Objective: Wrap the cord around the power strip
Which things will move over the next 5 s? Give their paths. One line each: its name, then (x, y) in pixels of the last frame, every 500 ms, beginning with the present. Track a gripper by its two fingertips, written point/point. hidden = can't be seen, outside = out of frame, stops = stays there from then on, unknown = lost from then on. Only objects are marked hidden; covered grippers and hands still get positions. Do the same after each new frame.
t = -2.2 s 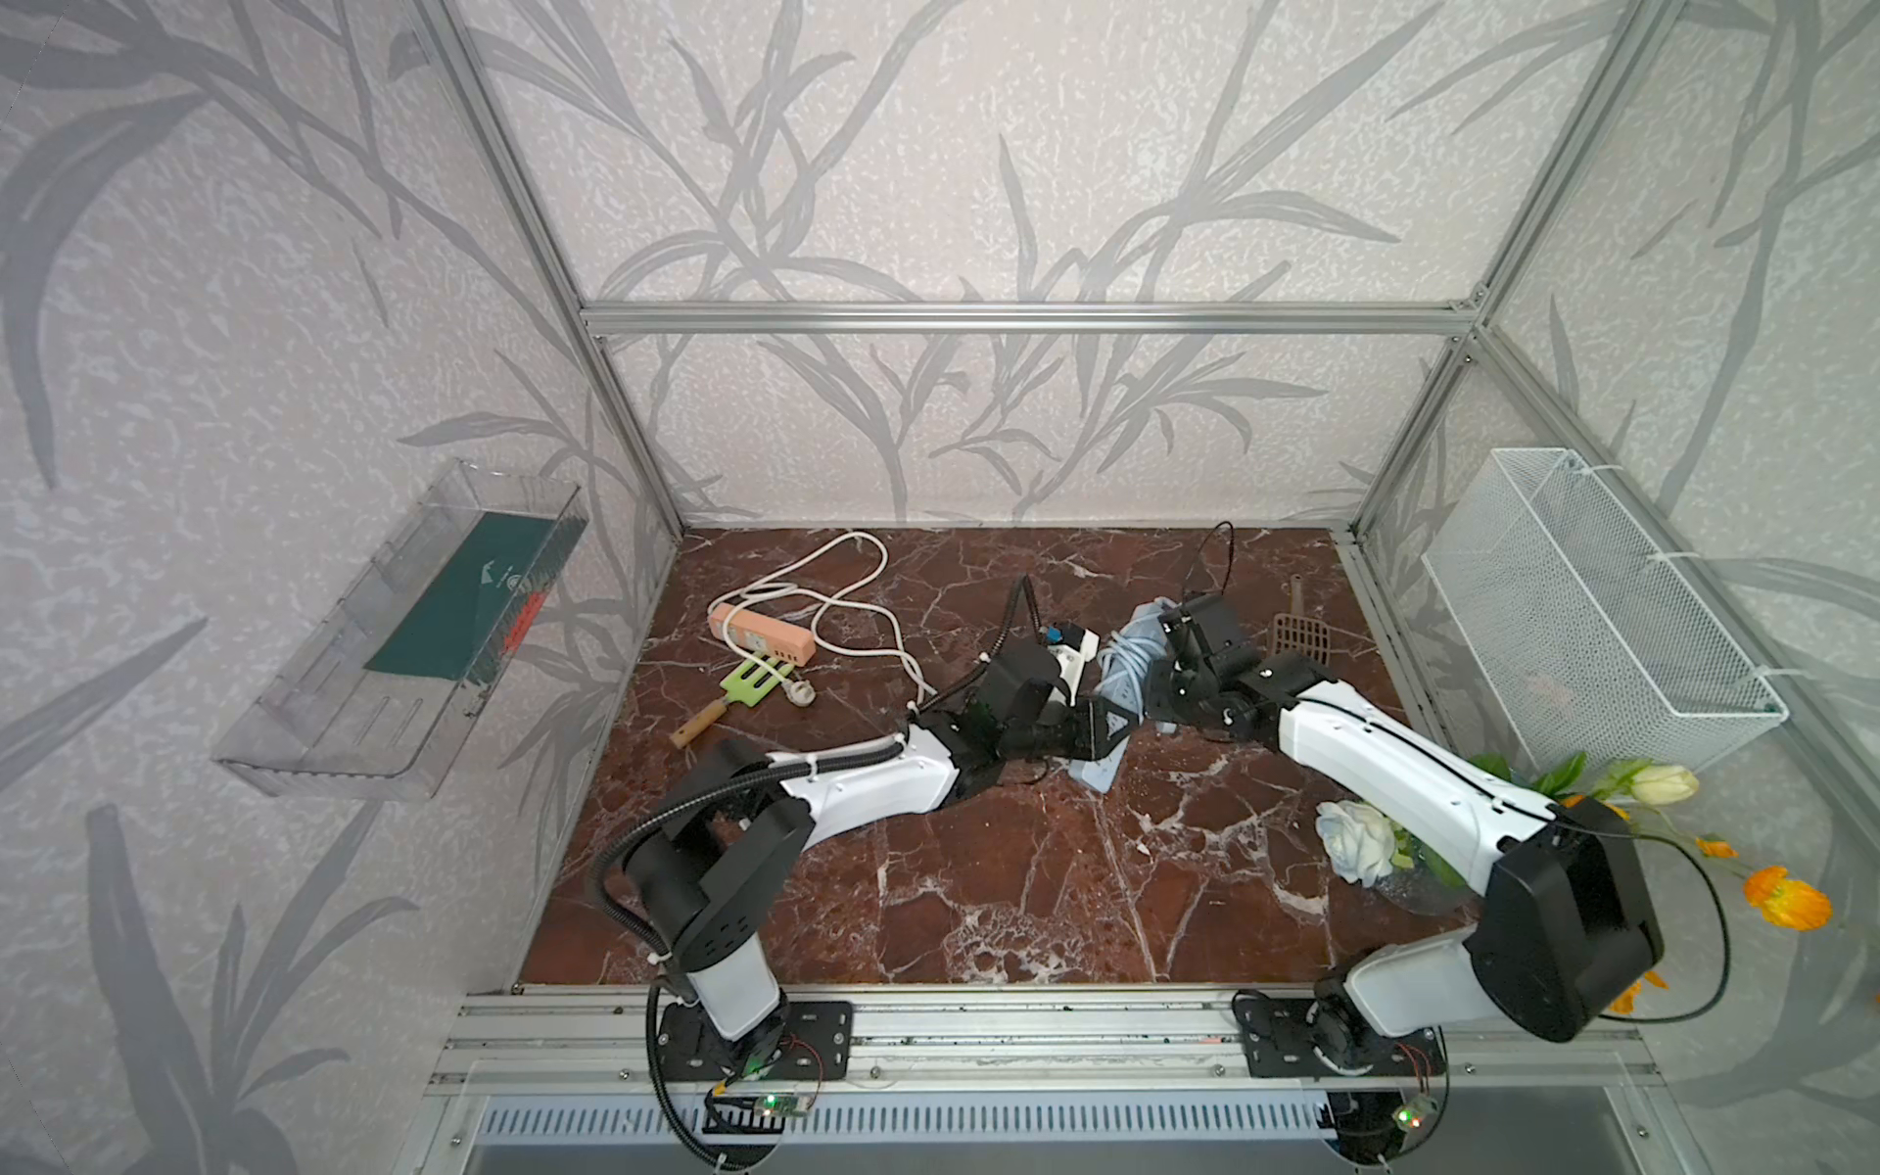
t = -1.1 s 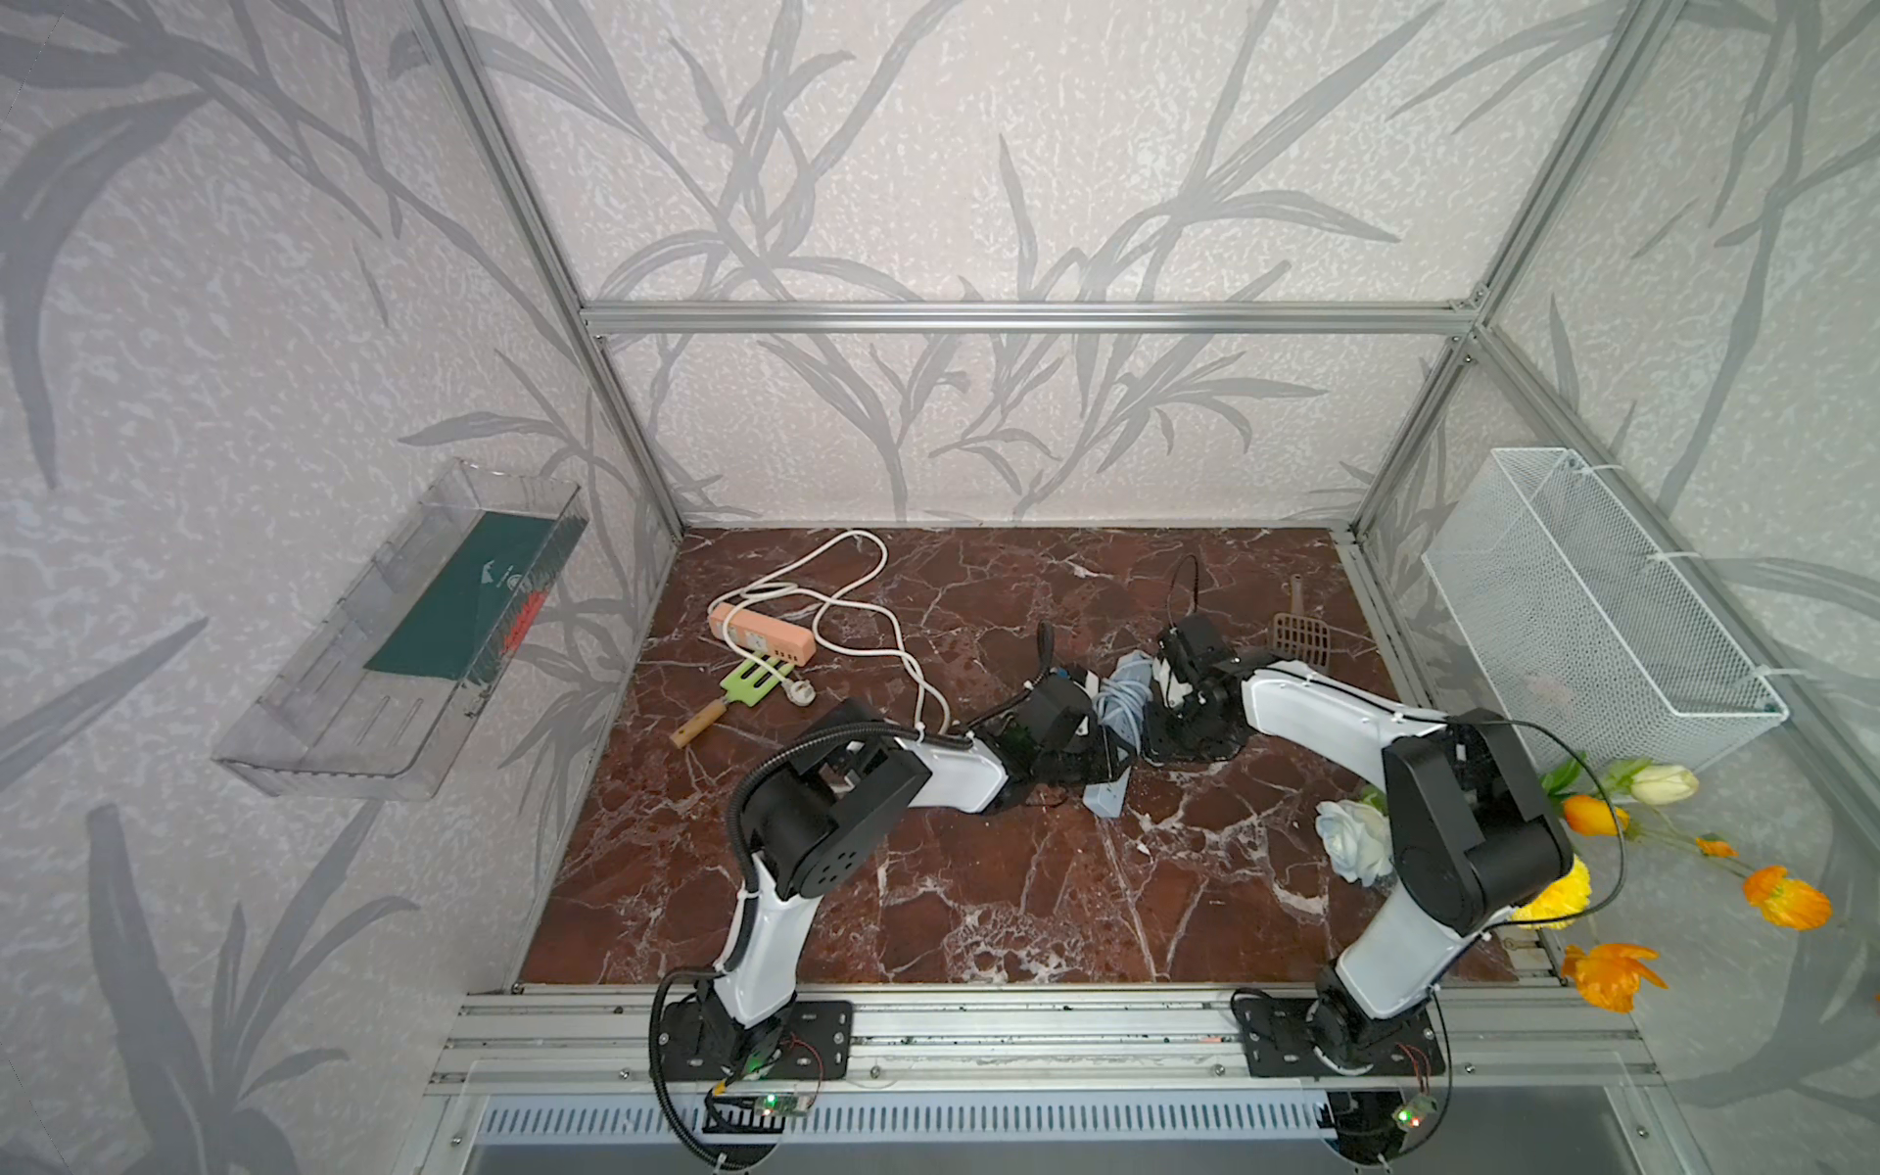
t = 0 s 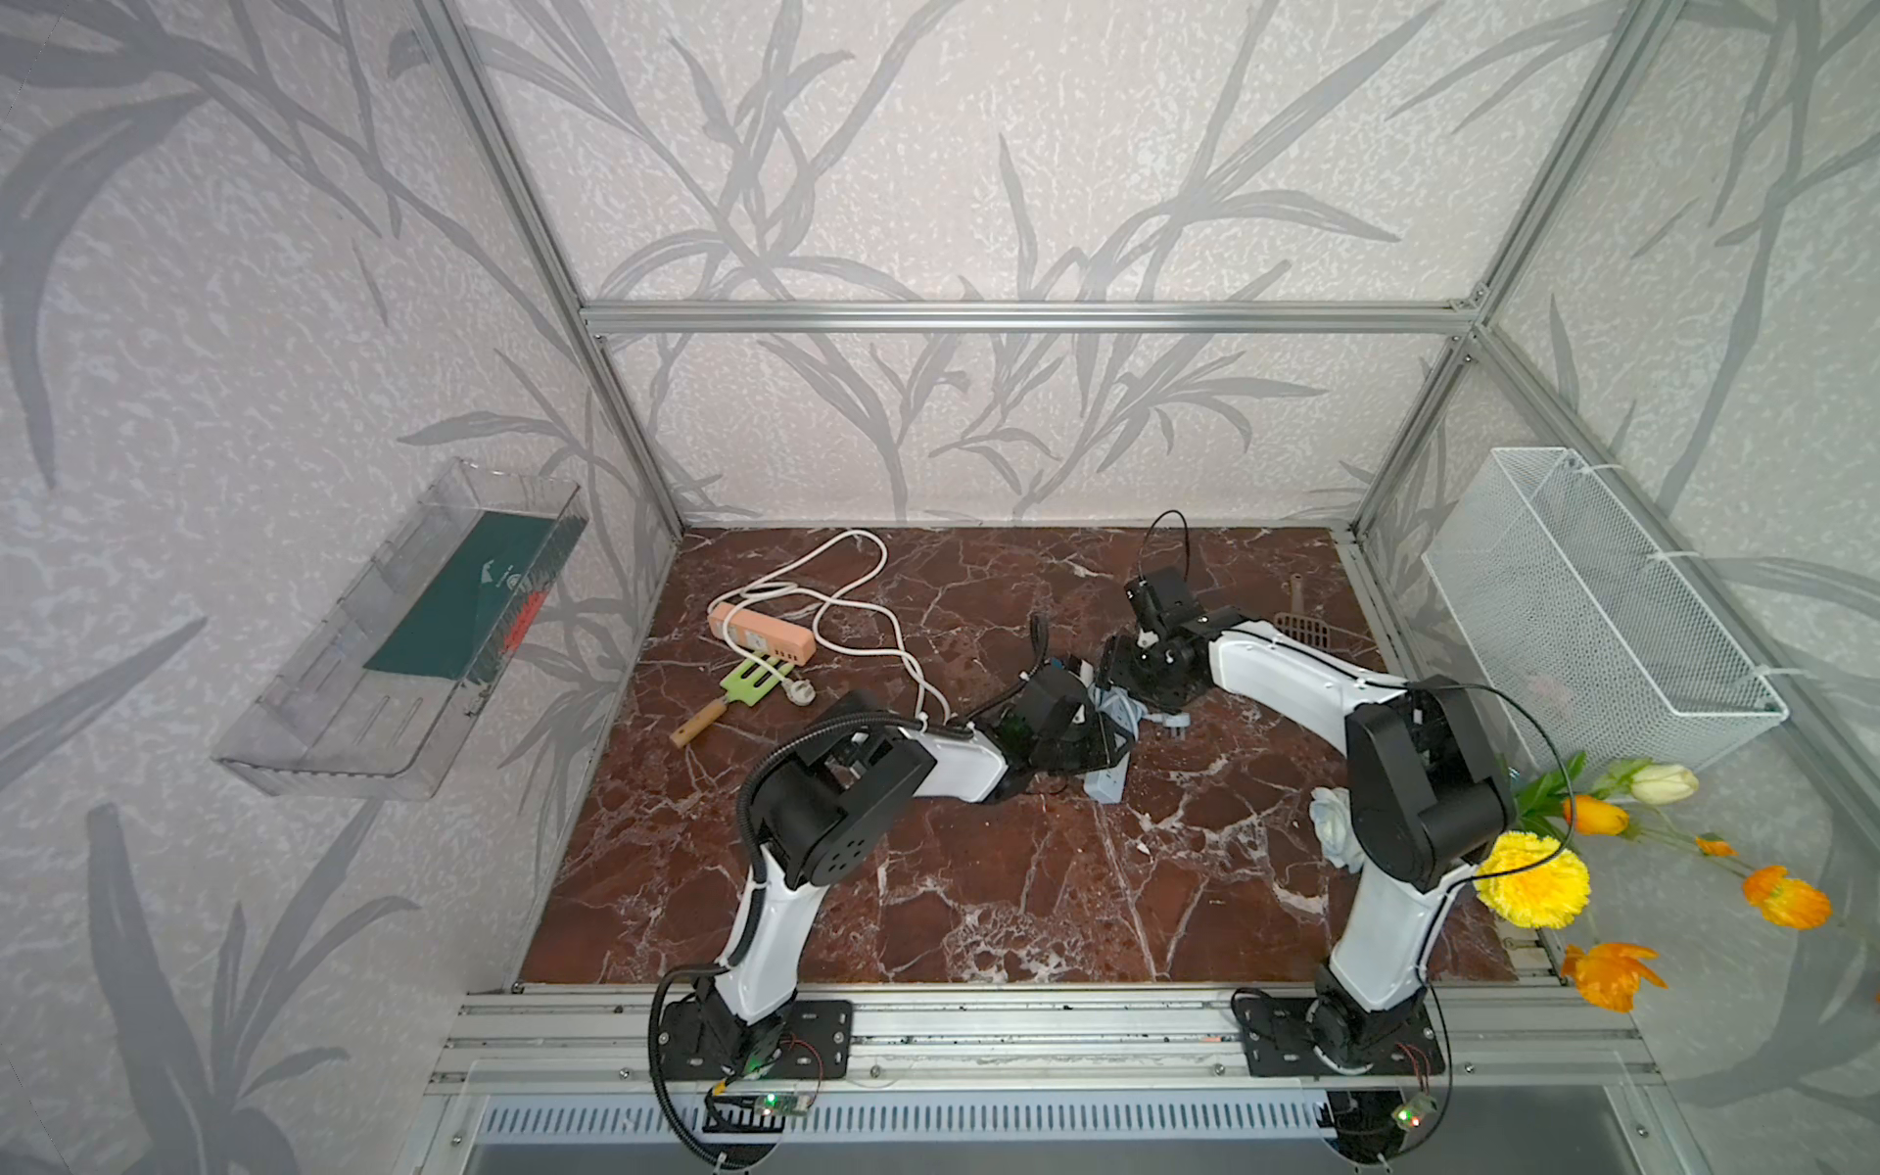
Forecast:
blue-grey power strip: (1113, 723) (1110, 720) (1122, 711) (1152, 723) (1193, 734) stops
white cord with plug: (837, 623) (837, 623) (837, 623) (837, 623) (837, 623) (837, 623) (837, 623) (837, 623) (843, 620) (877, 620) (892, 625)
robot's left gripper: (1109, 745)/(1124, 742) (1091, 747)/(1120, 739) (1058, 765)/(1103, 757) (988, 727)/(1032, 718) (873, 687)/(923, 676) (719, 673)/(774, 646) (700, 670)/(734, 645) (730, 660)/(750, 644) (744, 607)/(748, 603) (893, 578)/(899, 575) (974, 657)/(998, 655)
robot's right gripper: (1099, 681)/(1143, 697) (1100, 680)/(1135, 686) (1108, 680)/(1143, 678) (1128, 695)/(1165, 685) (1185, 712)/(1223, 693) (1097, 666)/(1154, 635) (1043, 705)/(1098, 678) (1047, 699)/(1102, 672) (1046, 699)/(1101, 674) (1077, 692)/(1135, 679) (1088, 679)/(1145, 676)

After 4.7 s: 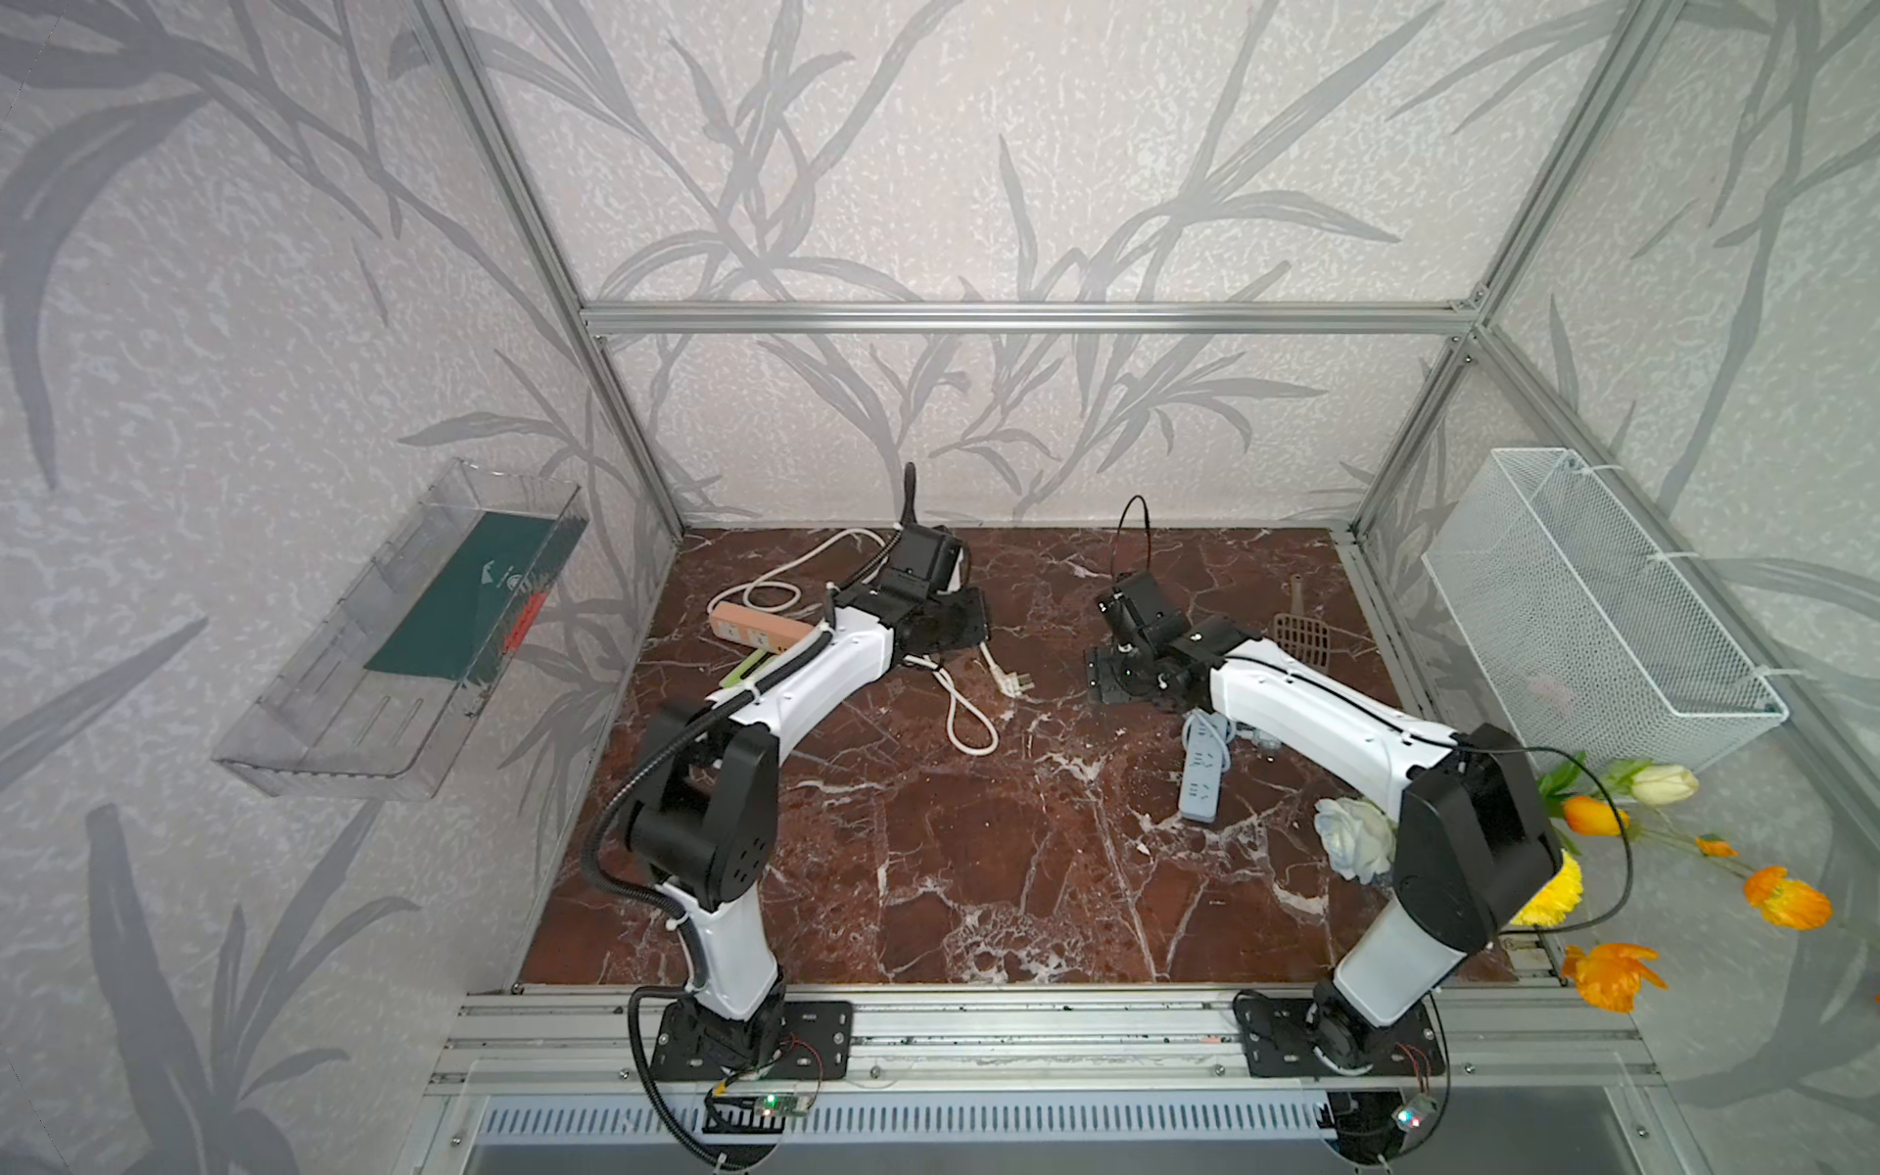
orange power strip: (764, 629) (764, 629) (764, 629) (764, 629) (764, 629) (764, 629) (766, 629) (771, 622) (894, 566) (950, 569) (980, 589)
white cord with plug: (890, 620) (893, 629) (878, 652) (878, 652) (883, 657) (884, 658) (884, 658) (889, 658) (918, 667) (931, 674) (938, 679)
robot's left gripper: (972, 621)/(978, 620) (939, 635)/(983, 633) (785, 613)/(838, 600) (739, 560)/(800, 545) (746, 611)/(802, 595) (751, 635)/(804, 620) (756, 645)/(801, 633) (769, 647)/(788, 642) (847, 596)/(870, 599) (932, 624)/(952, 640) (953, 626)/(971, 643)
robot's right gripper: (1093, 679)/(1151, 673) (1083, 680)/(1140, 677) (1023, 678)/(1076, 665) (817, 636)/(860, 605) (857, 686)/(900, 657) (889, 643)/(935, 614) (900, 666)/(945, 637) (900, 660)/(945, 633) (975, 566)/(1026, 562) (1040, 570)/(1087, 596) (1042, 571)/(1079, 612)

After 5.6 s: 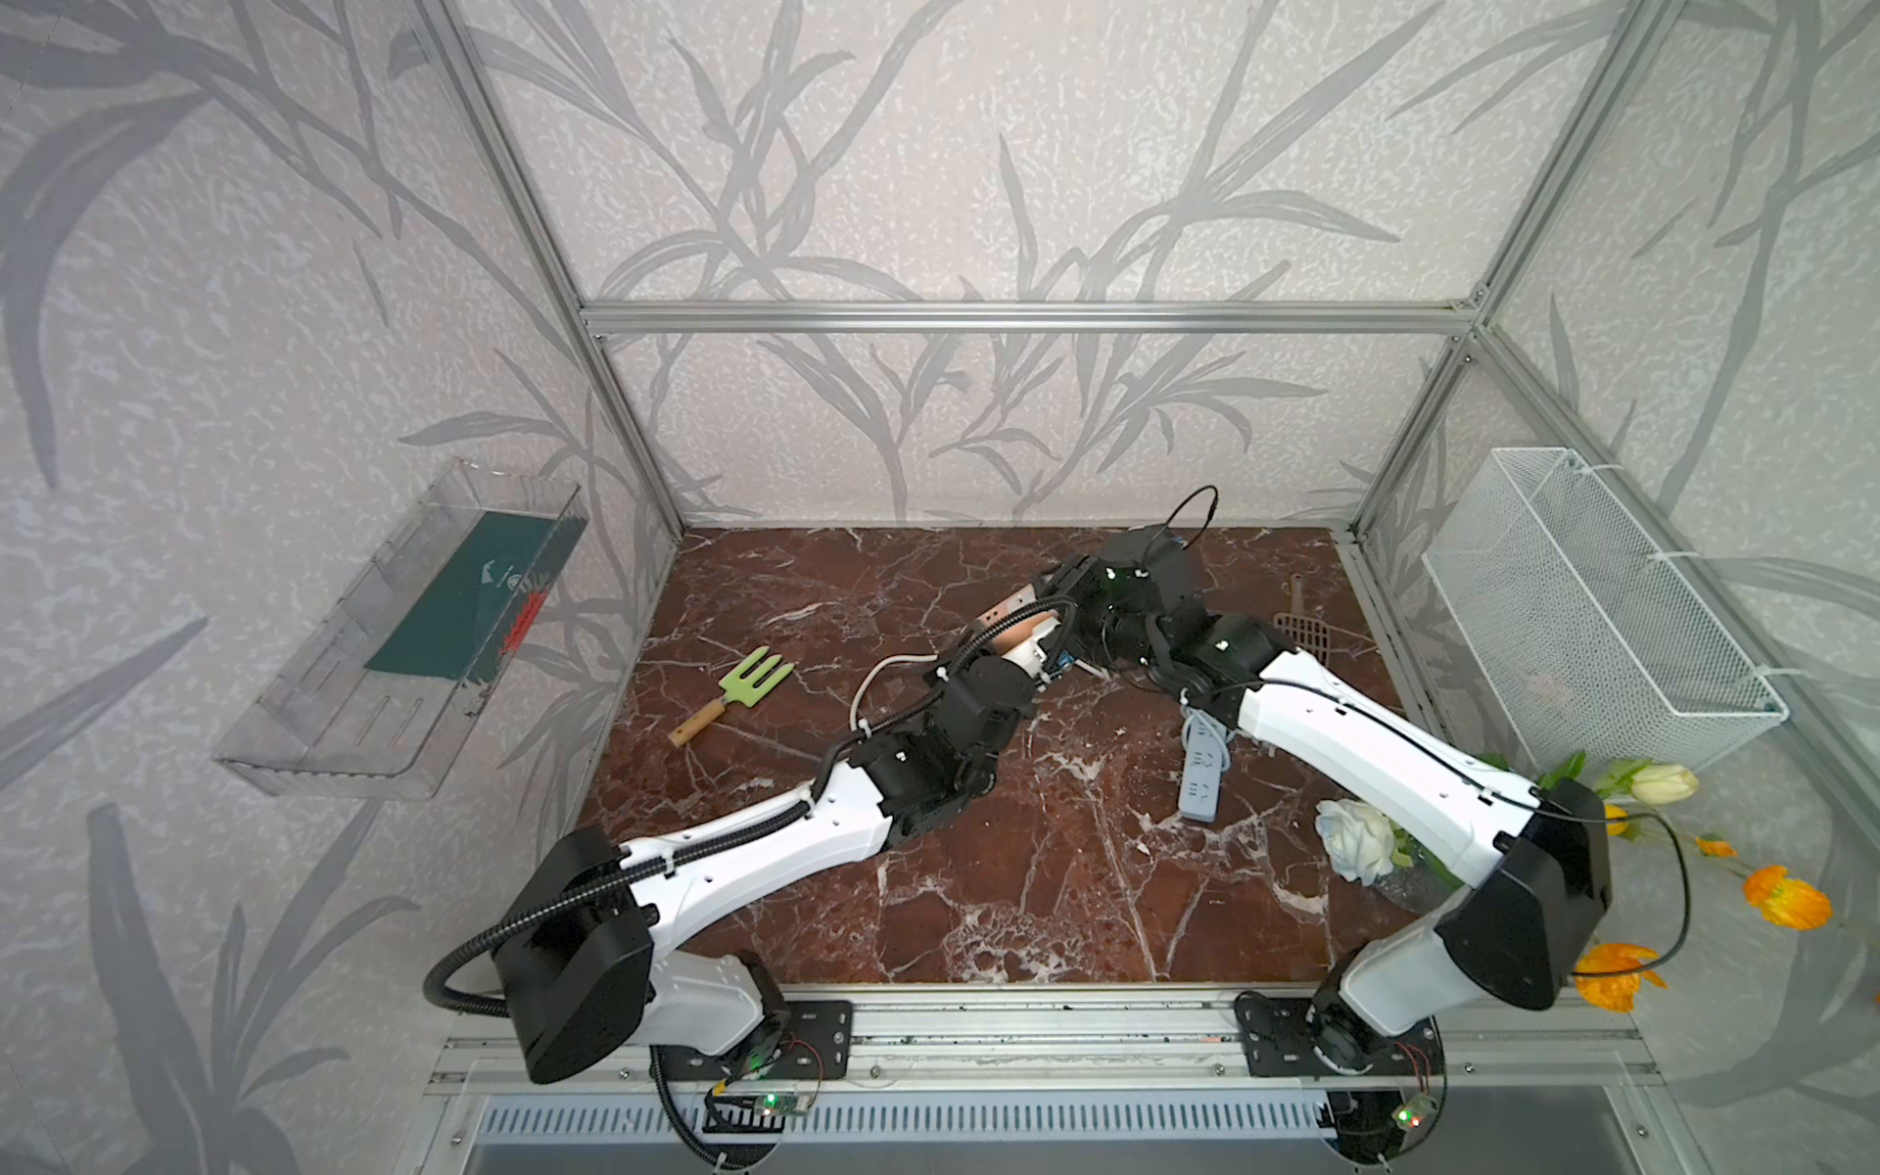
orange power strip: (1016, 614) (1027, 596) (1038, 579) (1049, 561) (1028, 496) (1016, 435) (1017, 408) (938, 410) (896, 487) (980, 627) (1016, 605)
white cord with plug: (946, 684) (952, 688) (958, 692) (963, 696) (968, 684) (966, 673) (963, 670) (949, 679) (947, 691) (976, 699) (993, 696)
robot's left gripper: (978, 627)/(992, 645) (967, 594)/(1023, 656) (994, 590)/(1036, 596) (1038, 598)/(1042, 596) (1023, 558)/(1028, 553) (996, 459)/(1003, 455) (1003, 449)/(1010, 444) (934, 426)/(949, 422) (846, 518)/(870, 523) (947, 656)/(963, 673) (986, 632)/(997, 656)
robot's right gripper: (1037, 574)/(1064, 606) (1084, 532)/(1096, 547) (1037, 543)/(1042, 547) (1042, 513)/(1041, 518) (1073, 520)/(1075, 528) (1067, 597)/(1113, 576) (1038, 565)/(1086, 544) (1035, 587)/(1039, 585) (1048, 615)/(1052, 611) (1057, 474)/(1061, 469) (1057, 478)/(1060, 474)

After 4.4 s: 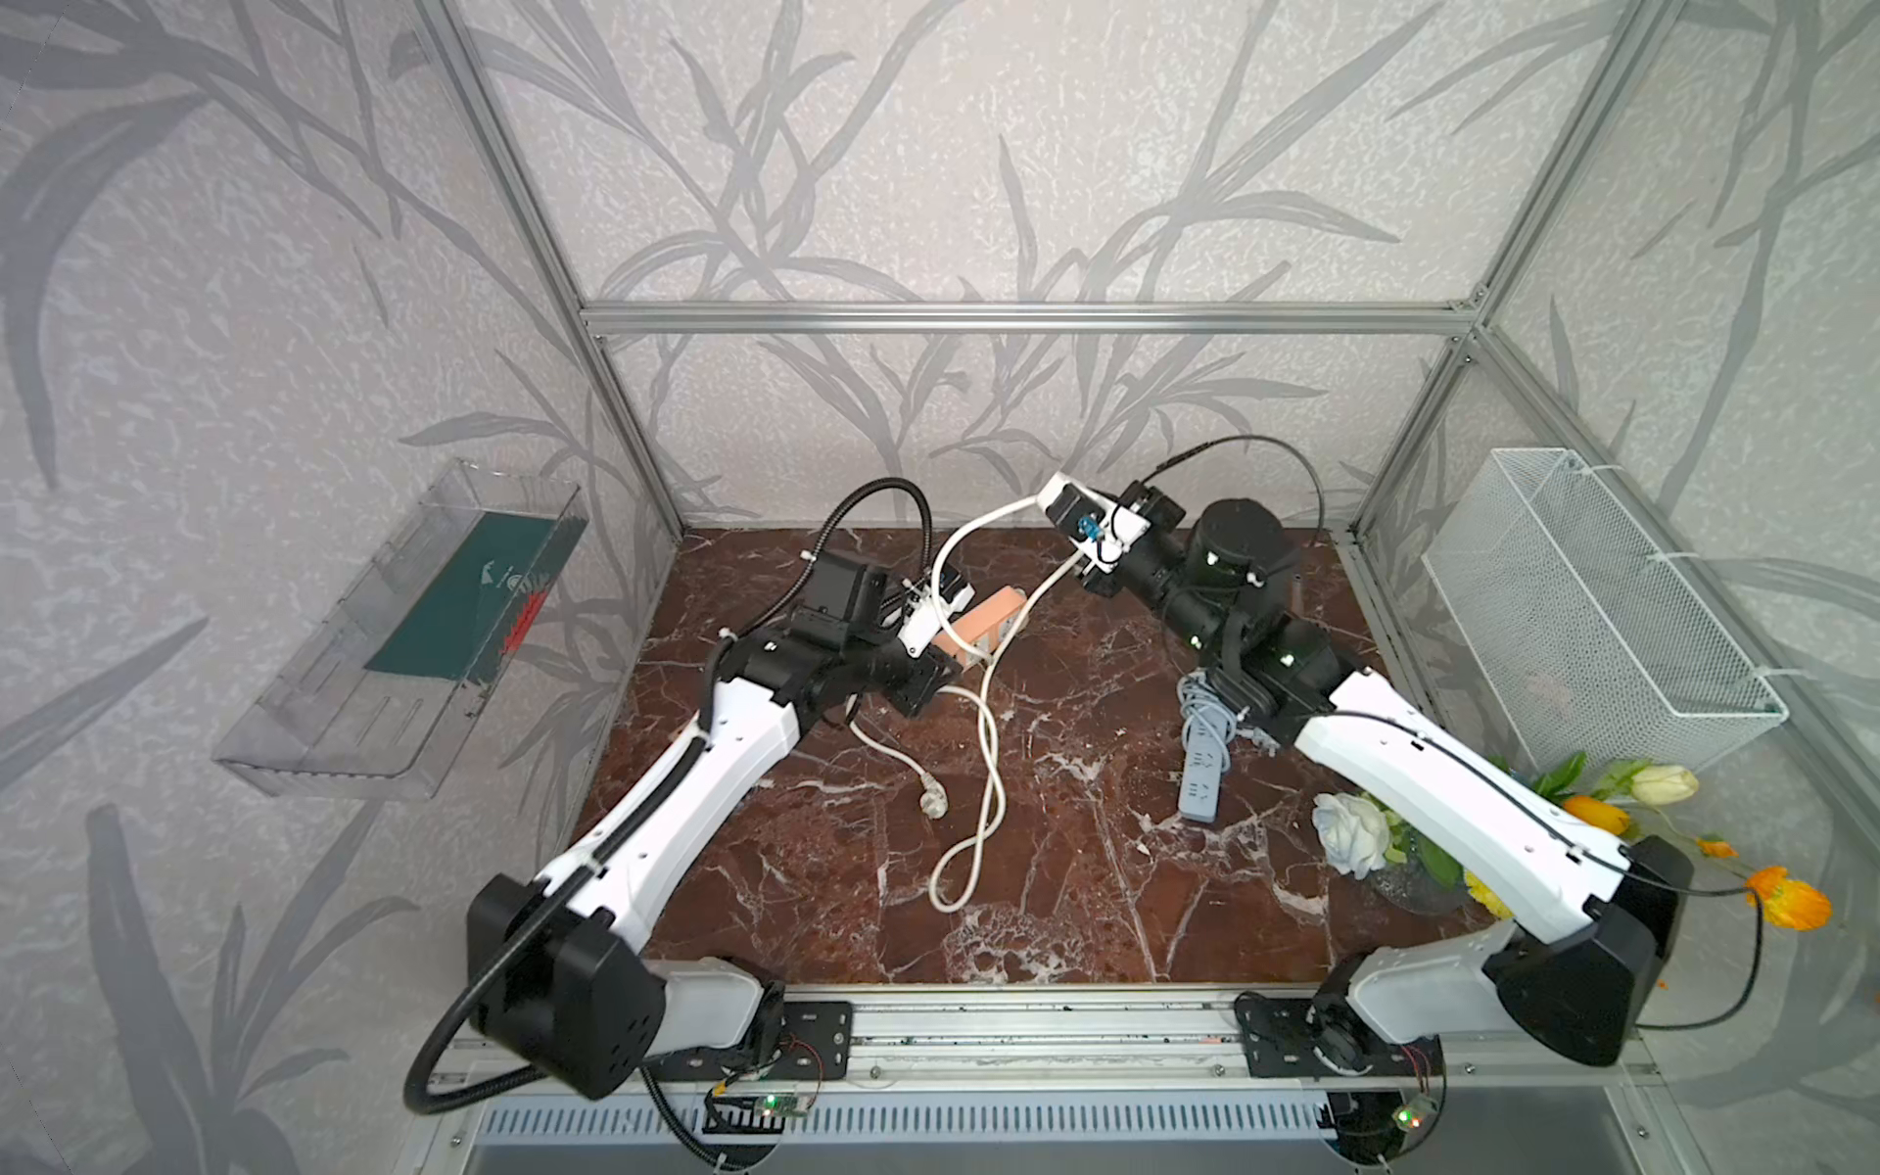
orange power strip: (972, 632) (1009, 610) (956, 568) (912, 555) (973, 616) (1011, 592) (1026, 531) (984, 459) (940, 467) (964, 548) (987, 629)
white cord with plug: (972, 699) (989, 697) (969, 745) (952, 799) (979, 753) (1002, 715) (1013, 683) (1000, 678) (990, 690) (992, 668) (993, 646)
robot's left gripper: (941, 653)/(957, 668) (991, 646)/(1002, 668) (930, 558)/(949, 573) (871, 582)/(893, 593) (946, 663)/(963, 677) (982, 633)/(994, 647) (1001, 562)/(1012, 582) (985, 489)/(1001, 505) (845, 478)/(871, 485) (903, 621)/(924, 632) (956, 661)/(970, 678)
robot's right gripper: (1058, 487)/(1063, 482) (1064, 460)/(1068, 456) (1019, 591)/(1022, 588) (1022, 648)/(1025, 643) (1006, 515)/(1008, 510) (1009, 511)/(1018, 491) (993, 543)/(1015, 521) (930, 629)/(940, 621) (1017, 662)/(1020, 659) (1021, 528)/(1024, 523) (971, 509)/(973, 504)

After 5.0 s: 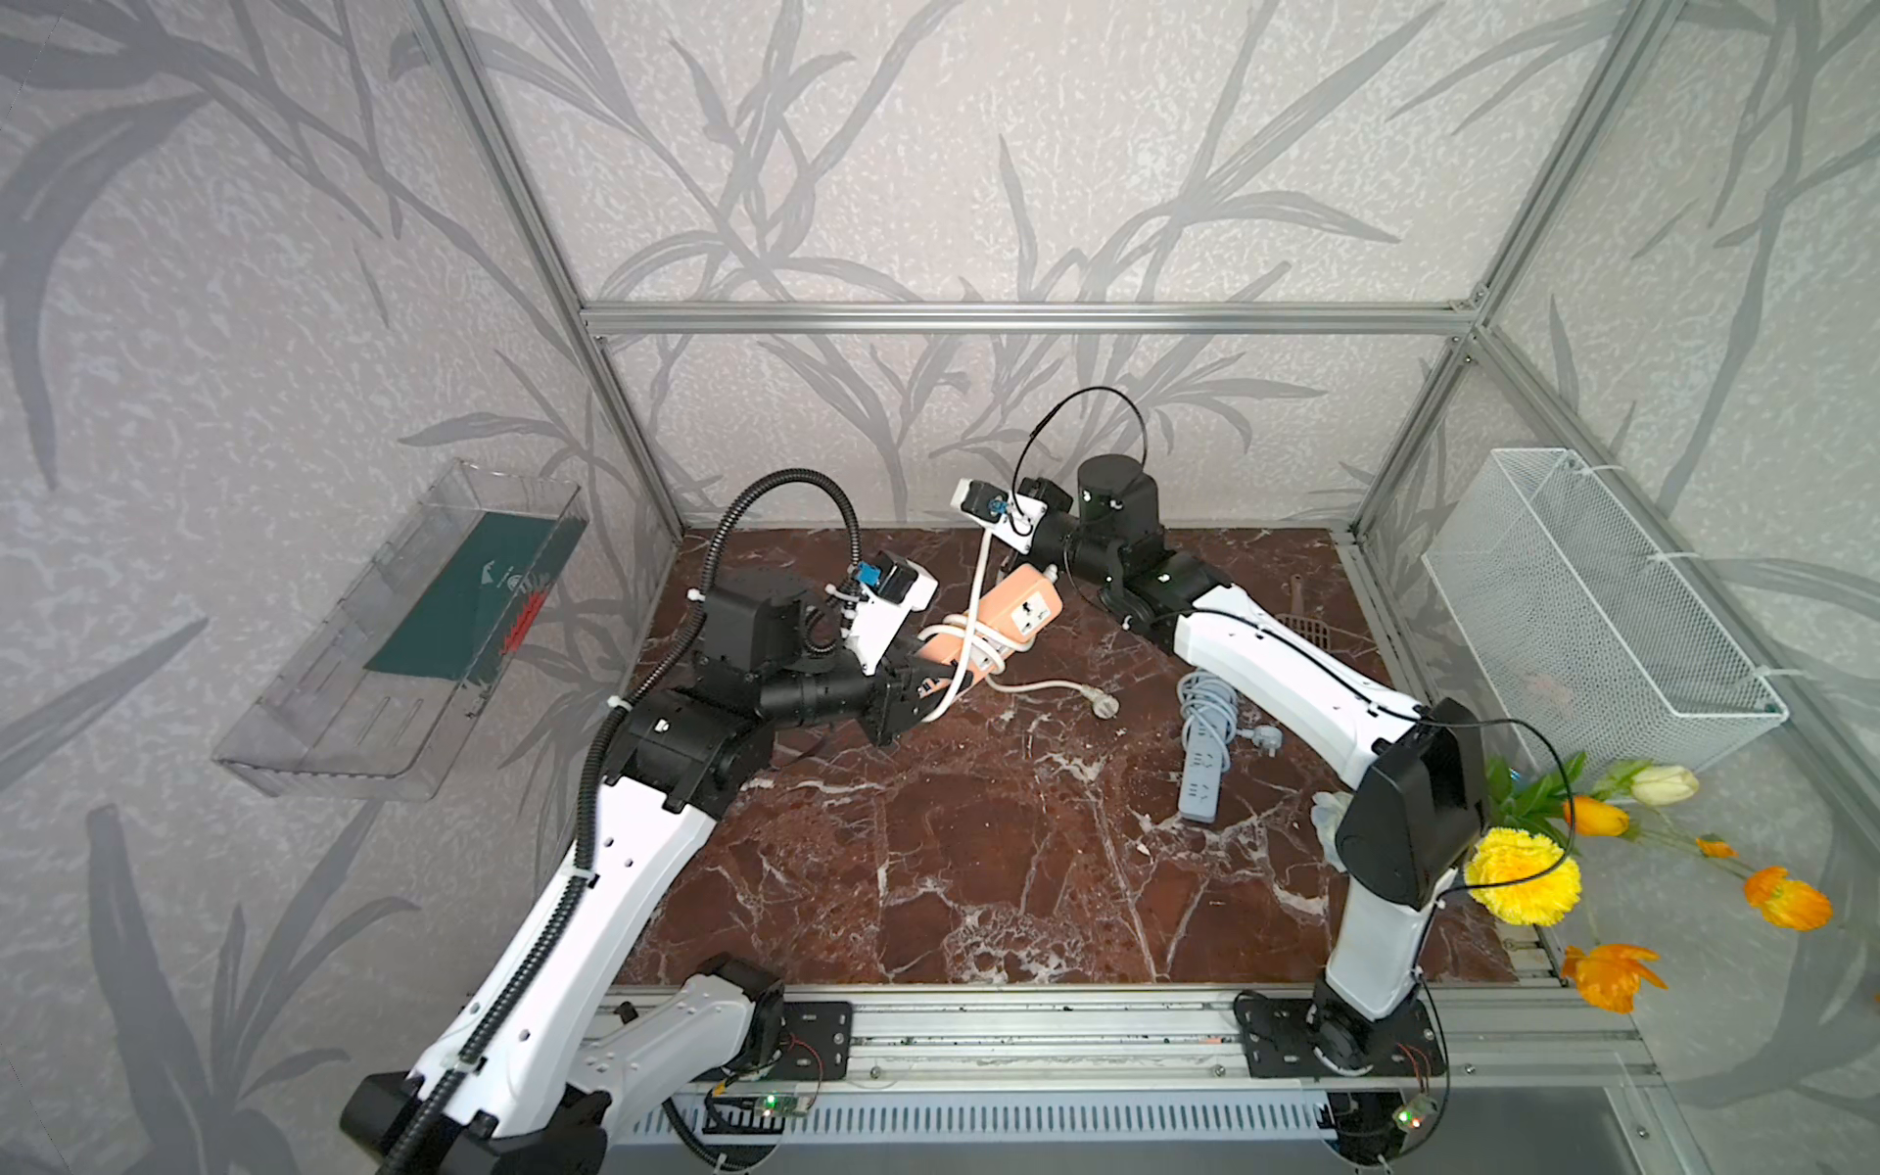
orange power strip: (987, 629) (985, 571) (984, 514) (986, 509) (983, 501) (961, 480) (939, 459) (821, 407) (678, 347) (849, 398) (916, 412)
white cord with plug: (993, 646) (993, 621) (993, 596) (995, 598) (993, 595) (978, 574) (963, 553) (925, 535) (881, 517) (912, 532) (929, 542)
robot's left gripper: (956, 661)/(970, 678) (967, 601)/(983, 616) (954, 547)/(974, 560) (963, 539)/(983, 549) (962, 541)/(982, 552) (962, 541)/(983, 553) (926, 519)/(949, 529) (788, 465)/(820, 473) (646, 413)/(687, 421) (841, 447)/(870, 456) (916, 463)/(942, 471)
robot's right gripper: (971, 509)/(973, 504) (966, 539)/(987, 519) (1005, 565)/(1067, 538) (1032, 558)/(1084, 548) (1043, 617)/(1084, 595) (988, 612)/(1029, 588) (1020, 634)/(1036, 624) (1083, 633)/(1086, 633) (1101, 658)/(1105, 657) (1038, 670)/(1078, 648) (921, 595)/(960, 562)

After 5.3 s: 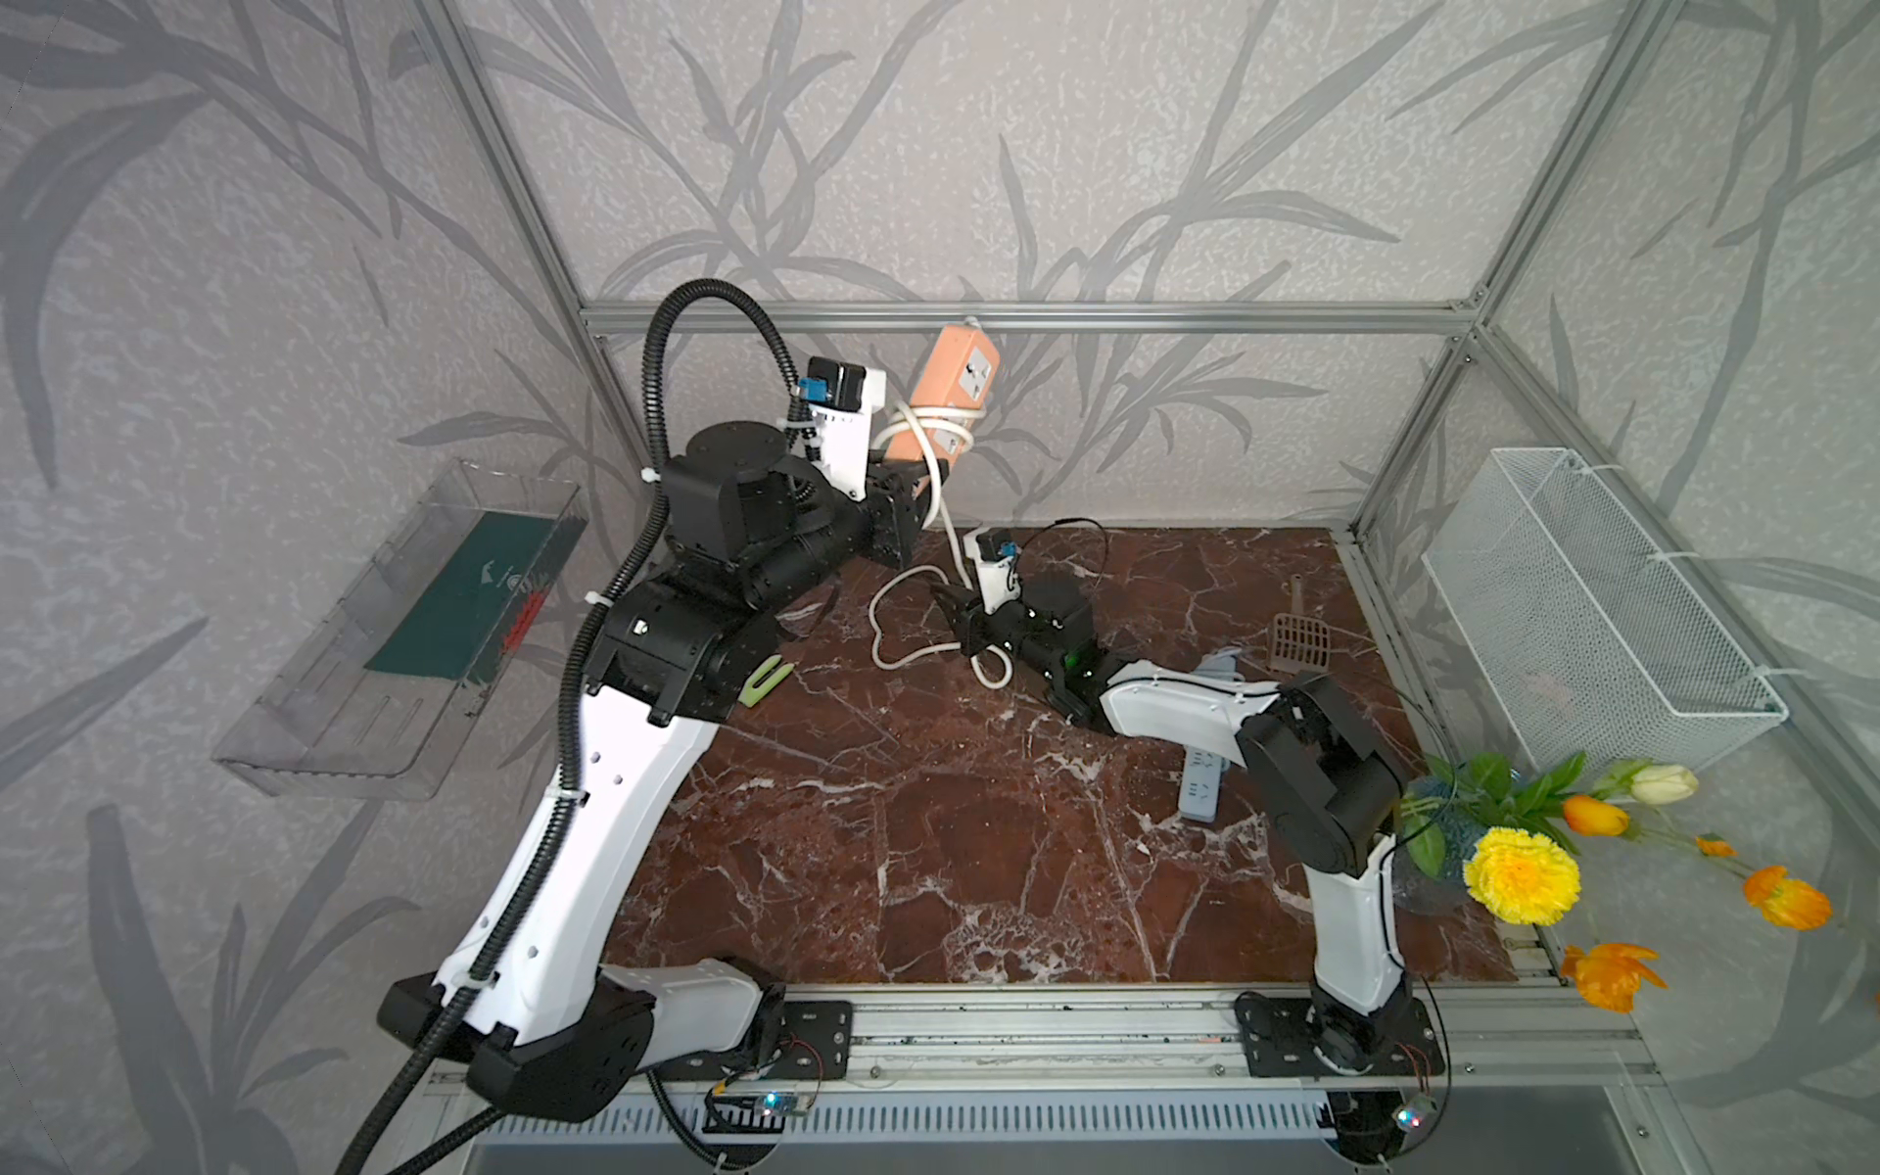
orange power strip: (937, 414) (894, 470) (1002, 622) (1041, 610) (1044, 557) (1011, 478) (965, 433) (912, 512) (965, 598) (1056, 631) (1063, 631)
white cord with plug: (937, 546) (933, 588) (988, 628) (1006, 624) (958, 624) (960, 591) (953, 581) (988, 639) (1033, 629) (1070, 621) (1073, 637)
robot's left gripper: (913, 456)/(939, 464) (841, 497)/(869, 508) (976, 662)/(992, 677) (1009, 636)/(1022, 654) (1013, 592)/(1027, 611) (968, 499)/(988, 518) (913, 459)/(938, 475) (795, 526)/(821, 535) (946, 628)/(961, 647) (1031, 669)/(1042, 694) (1034, 636)/(1045, 662)
robot's right gripper: (930, 588)/(946, 579) (1006, 627)/(1008, 624) (1011, 484)/(1013, 480) (991, 514)/(1009, 487) (977, 515)/(1012, 491) (990, 566)/(1026, 551) (973, 593)/(999, 581) (1036, 669)/(1062, 636) (1052, 466)/(1087, 430) (1033, 445)/(1056, 411) (1015, 494)/(1033, 466)

